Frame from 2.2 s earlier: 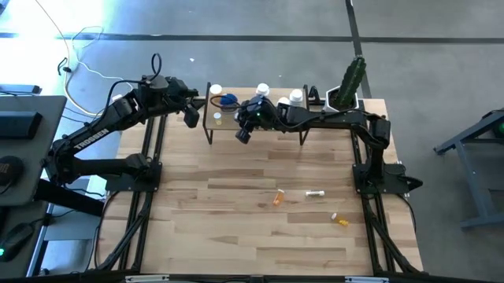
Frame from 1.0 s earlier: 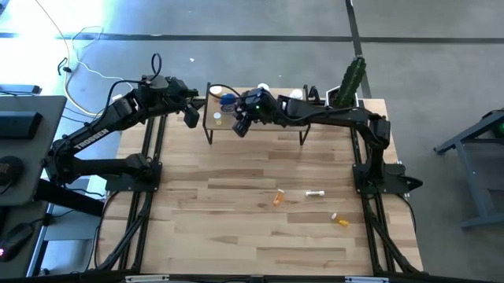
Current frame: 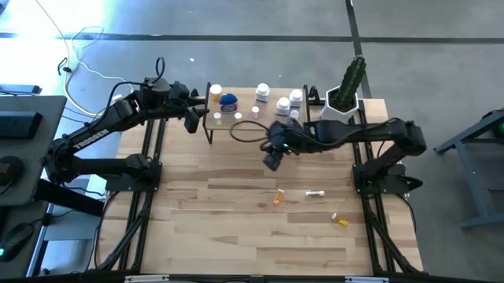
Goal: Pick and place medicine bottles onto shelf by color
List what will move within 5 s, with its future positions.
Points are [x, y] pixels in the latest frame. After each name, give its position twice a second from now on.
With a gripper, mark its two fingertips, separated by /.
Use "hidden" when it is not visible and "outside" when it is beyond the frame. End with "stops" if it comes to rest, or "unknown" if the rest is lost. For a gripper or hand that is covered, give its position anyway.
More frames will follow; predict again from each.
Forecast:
yellow bottle with white cap: [340, 220] [340, 220] hidden hidden hidden hidden [340, 220] [321, 214] [303, 207] [286, 198] [277, 178]
robot's left gripper: [204, 103]/[209, 111] [212, 120]/[216, 127] [215, 136]/[219, 143] [215, 147]/[218, 155] [214, 150]/[218, 158] [214, 149]/[218, 157] [214, 149]/[218, 156] [214, 149]/[218, 157] [214, 148]/[218, 156] [219, 146]/[222, 156] [238, 156]/[239, 167]
robot's right gripper: [264, 147]/[269, 140] [298, 172]/[302, 166] [323, 199]/[328, 192] [339, 211]/[344, 202] [341, 223]/[346, 215] [339, 225]/[344, 218] [343, 223]/[348, 217] [343, 223]/[345, 221] [317, 228]/[318, 227] [285, 205]/[285, 203] [271, 180]/[272, 178]

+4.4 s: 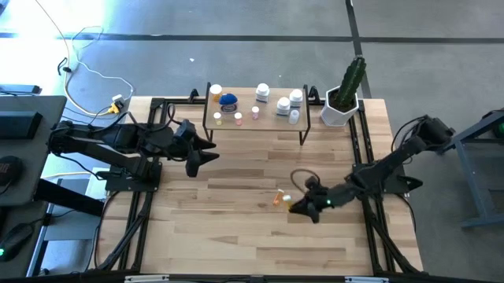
yellow bottle with white cap: [287, 202] [279, 182] [270, 162] [270, 165] [270, 165] [267, 165] [265, 165] [265, 165] [265, 165] [262, 145] [260, 125]
robot's left gripper: [217, 147]/[220, 156] [235, 152]/[236, 163] [254, 164]/[253, 175] [268, 162]/[267, 173] [267, 160]/[266, 171] [267, 163]/[265, 173] [266, 167]/[265, 174] [266, 168]/[265, 173] [266, 168]/[265, 172] [266, 154]/[265, 157] [263, 130]/[262, 134]
robot's right gripper: [289, 211]/[290, 210] [273, 184]/[273, 182] [269, 170]/[269, 167] [265, 173]/[265, 170] [264, 172]/[264, 170] [260, 171]/[260, 169] [260, 172]/[260, 170] [260, 172]/[260, 171] [261, 174]/[261, 174] [264, 173]/[264, 173] [272, 157]/[272, 157]

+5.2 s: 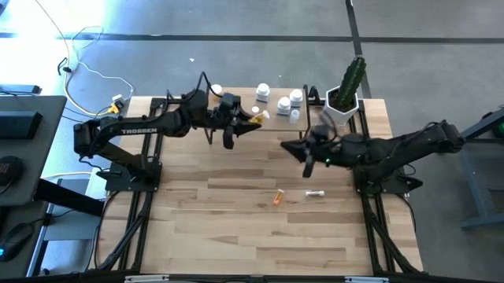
yellow bottle with white cap: [259, 117] [258, 109] [258, 107] [262, 116] [265, 122] [265, 123] stops
robot's left gripper: [261, 122]/[261, 125] [261, 114]/[260, 117] [262, 108]/[262, 112] [266, 120]/[267, 125] [269, 126]/[270, 130] [269, 125]/[270, 129] [270, 128]/[270, 132] stops
robot's right gripper: [280, 144]/[280, 144] [305, 106]/[306, 103] [300, 100]/[300, 93] [285, 111]/[283, 104] [276, 117]/[274, 110] [275, 116]/[273, 108] [275, 114]/[273, 104] [272, 128]/[269, 117] [266, 129]/[263, 118] [265, 127]/[264, 122] [265, 127]/[265, 124]

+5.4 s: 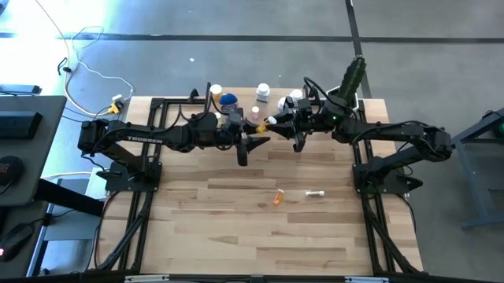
yellow bottle with white cap: [265, 125] [267, 112] [269, 105] [266, 117] [272, 119] hidden hidden hidden hidden hidden [275, 120]
robot's left gripper: [269, 130]/[270, 139] [262, 125]/[265, 135] [243, 109]/[247, 119] [229, 100]/[234, 110] [228, 100]/[233, 110] [228, 100]/[233, 110] [229, 100]/[233, 110] [228, 101]/[233, 111] [230, 113]/[234, 122] [230, 132]/[235, 142] [220, 136]/[227, 145]
robot's right gripper: [265, 124]/[264, 121] [267, 112]/[267, 109] [266, 105]/[267, 103] [261, 118]/[262, 116] [269, 119]/[270, 117] [271, 121]/[273, 118] [270, 122]/[274, 117] [267, 117]/[272, 111] [264, 109]/[269, 104] [276, 115]/[281, 109] [287, 154]/[292, 147]

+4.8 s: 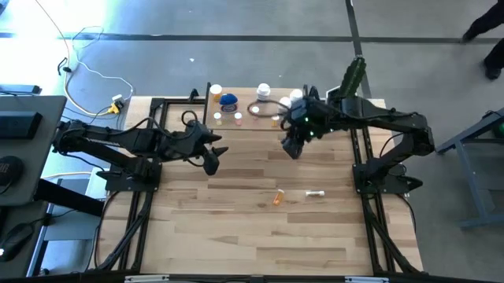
orange bottle with white cap: [278, 197] [278, 197] [278, 197] hidden hidden hidden hidden hidden hidden [225, 199] [218, 197]
robot's left gripper: [222, 138]/[228, 147] [219, 133]/[226, 143] [220, 133]/[226, 145] [221, 134]/[226, 146] [212, 123]/[218, 134] [209, 120]/[215, 132] [209, 120]/[215, 132] [206, 125]/[211, 137] [205, 152]/[206, 164] [201, 160]/[201, 170] [199, 169]/[199, 179]
robot's right gripper: [282, 141]/[286, 134] [294, 161]/[300, 155] [299, 170]/[308, 168] [278, 188]/[287, 187] [273, 198]/[282, 199] [274, 201]/[282, 203] [274, 199]/[282, 201] [275, 201]/[278, 202] [257, 205]/[260, 205] [236, 204]/[238, 203] [217, 206]/[218, 203]

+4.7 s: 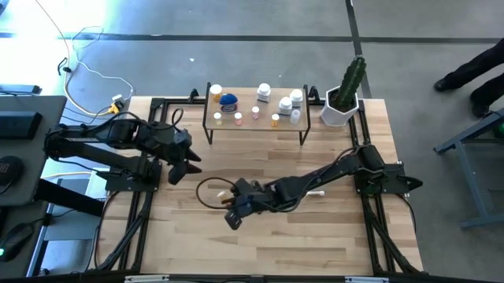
orange bottle with white cap: [225, 199] [213, 196] [209, 195] [208, 196] [207, 197] [207, 195] [207, 194] [211, 180] hidden hidden hidden
robot's left gripper: [201, 162]/[201, 172] [200, 174]/[200, 183] [205, 182]/[205, 191] [205, 188]/[204, 197] [205, 189]/[204, 198] [205, 191]/[204, 196] [205, 191]/[204, 196] [207, 179]/[206, 184] [204, 152]/[205, 157] [196, 105]/[199, 111] [198, 91]/[202, 96]
robot's right gripper: [227, 206]/[229, 204] [213, 204]/[215, 201] [211, 203]/[212, 199] [210, 205]/[211, 202] [208, 205]/[209, 201] [208, 202]/[209, 199] [208, 201]/[209, 198] [213, 189]/[216, 183] [222, 164]/[226, 158] [229, 136]/[234, 131] [249, 105]/[255, 101]

